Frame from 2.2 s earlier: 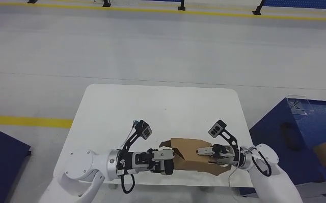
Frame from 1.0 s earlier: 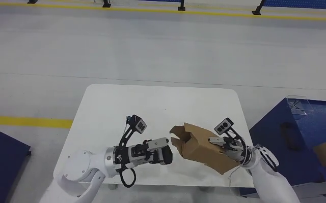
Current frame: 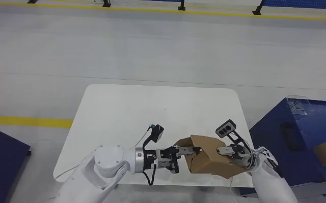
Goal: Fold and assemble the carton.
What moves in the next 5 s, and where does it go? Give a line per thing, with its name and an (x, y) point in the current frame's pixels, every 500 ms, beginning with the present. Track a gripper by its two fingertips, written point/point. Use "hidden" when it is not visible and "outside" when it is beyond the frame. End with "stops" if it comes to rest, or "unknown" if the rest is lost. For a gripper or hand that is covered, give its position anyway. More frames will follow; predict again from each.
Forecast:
brown cardboard carton: (210, 156) (208, 155) (208, 156) (207, 157) (204, 158) (208, 160) (211, 163) (211, 165) (209, 163) (205, 150) (197, 141)
robot's left gripper: (181, 165)/(194, 148) (176, 154)/(184, 139) (178, 160)/(193, 145) (179, 153)/(191, 141) (161, 152)/(172, 138) (171, 163)/(186, 151) (177, 169)/(197, 156) (170, 160)/(186, 146) (152, 140)/(159, 125) stops
robot's right gripper: (217, 151)/(217, 151) (210, 150)/(209, 150) (210, 153)/(210, 153) (213, 149)/(213, 149) (206, 146)/(206, 146) (208, 147)/(208, 147) (209, 151)/(209, 152) (210, 153)/(210, 153) (210, 150)/(210, 150) (205, 119)/(204, 119) (204, 143)/(203, 143)

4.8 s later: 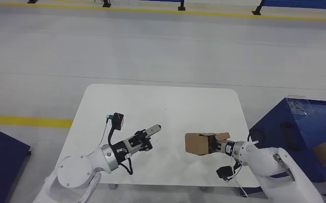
brown cardboard carton: (202, 143) (189, 139) (182, 137) (182, 140) stops
robot's left gripper: (152, 140)/(159, 125) (152, 140)/(159, 125) (152, 140)/(159, 125) (152, 140)/(159, 125) (152, 140)/(159, 125) (152, 140)/(160, 125) (152, 145)/(177, 137) (153, 145)/(179, 138) (152, 147)/(179, 141) (156, 146)/(182, 139) (154, 142)/(180, 137)
robot's right gripper: (206, 140)/(206, 140) (198, 143)/(187, 142) (215, 112)/(215, 112) (230, 106)/(230, 106) (242, 98)/(222, 118) (244, 97)/(222, 118) (224, 102)/(212, 128) (211, 124)/(218, 142) (203, 134)/(222, 144) (189, 140)/(211, 144) (184, 141)/(207, 145)

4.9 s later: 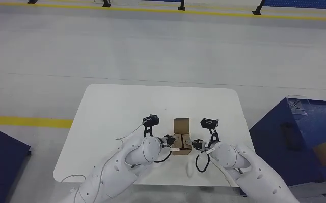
brown cardboard carton: (182, 140) (183, 140) (185, 140) (187, 140) (182, 135) (176, 144) (175, 149) (176, 148) stops
robot's left gripper: (154, 143)/(180, 137) (156, 130)/(182, 128) (170, 126)/(185, 131) (180, 126)/(182, 127) (178, 126)/(179, 126) (167, 139)/(167, 139) (161, 145)/(184, 152) (169, 146)/(194, 159) (172, 145)/(198, 159) (167, 145)/(193, 157) (169, 145)/(196, 158)
robot's right gripper: (185, 141)/(208, 144) (191, 131)/(208, 140) (211, 130)/(223, 143) (209, 133)/(221, 146) (209, 132)/(222, 145) (203, 135)/(218, 147) (195, 147)/(215, 154) (183, 152)/(204, 157) (183, 148)/(205, 154) (187, 133)/(209, 137) (172, 136)/(194, 134)

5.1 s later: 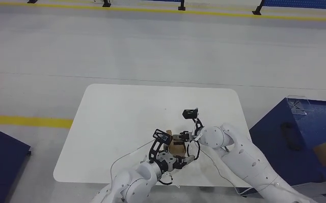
brown cardboard carton: (176, 146) (177, 147) (179, 147) (175, 148) (175, 148) (174, 148) stops
robot's left gripper: (169, 144)/(196, 158) (175, 143)/(202, 159) (178, 143)/(205, 160) (178, 146)/(205, 162) (177, 146)/(204, 161) (178, 148)/(205, 163) (179, 148)/(205, 163) (180, 148)/(207, 163) (180, 148)/(207, 163) (176, 141)/(204, 156) (167, 145)/(192, 163)
robot's right gripper: (172, 137)/(194, 135) (181, 133)/(201, 135) (186, 144)/(206, 146) (186, 146)/(205, 148) (186, 143)/(204, 144) (181, 145)/(201, 146) (182, 145)/(201, 147) (180, 146)/(200, 147) (179, 145)/(199, 146) (180, 142)/(199, 144) (180, 140)/(199, 143)

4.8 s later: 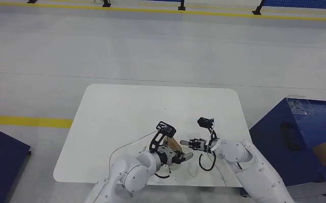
robot's left gripper: (168, 141)/(195, 156) (168, 145)/(190, 164) (168, 145)/(189, 164) (169, 147)/(191, 165) (170, 146)/(191, 164) (169, 147)/(191, 165) (167, 142)/(189, 160) (159, 140)/(180, 164) (154, 140)/(173, 163) (158, 142)/(174, 161) (161, 143)/(174, 157)
robot's right gripper: (180, 142)/(199, 144) (182, 138)/(202, 140) (176, 144)/(198, 142) (174, 145)/(196, 144) (172, 145)/(194, 142) (172, 145)/(194, 144) (170, 146)/(191, 146) (177, 136)/(196, 140) (175, 137)/(195, 142) (173, 138)/(194, 143) (177, 132)/(197, 139)

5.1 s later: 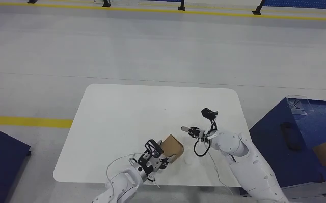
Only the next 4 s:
brown cardboard carton: (172, 148) (174, 140) (161, 132) (159, 132) stops
robot's left gripper: (162, 141)/(176, 155) (163, 136)/(171, 136) (145, 124)/(157, 120) (156, 119)/(174, 130) (164, 125)/(165, 125) (163, 125)/(164, 125) (164, 125)/(165, 125) (166, 121)/(166, 121) (155, 117)/(166, 122)
robot's right gripper: (181, 128)/(199, 136) (195, 124)/(208, 135) (189, 128)/(203, 138) stops

